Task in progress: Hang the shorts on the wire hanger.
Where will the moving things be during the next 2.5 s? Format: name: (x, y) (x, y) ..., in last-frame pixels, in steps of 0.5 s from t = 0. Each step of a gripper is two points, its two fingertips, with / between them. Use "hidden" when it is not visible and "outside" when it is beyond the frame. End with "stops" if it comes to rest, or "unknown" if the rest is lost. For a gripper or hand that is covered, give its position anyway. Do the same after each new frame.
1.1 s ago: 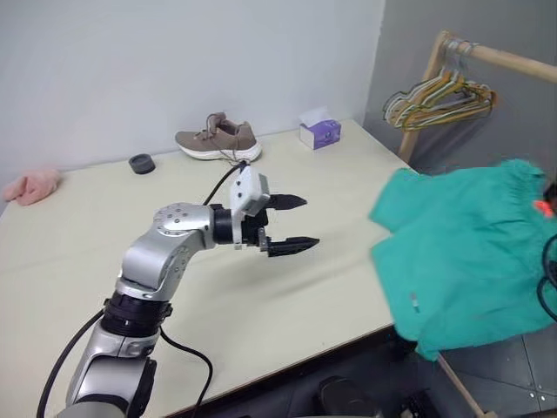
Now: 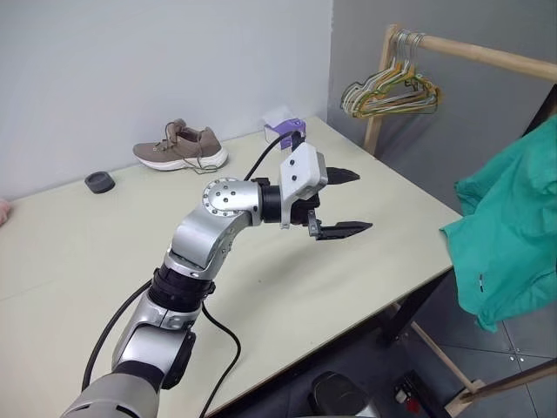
green shorts: (513, 228) (518, 251) (516, 246) (510, 254) (528, 320) (543, 373)
left gripper: (360, 177)/(372, 225) (374, 171)/(385, 223) (384, 171)/(396, 222) (370, 178)/(381, 227) (228, 202)/(262, 223) (114, 221)/(167, 219)

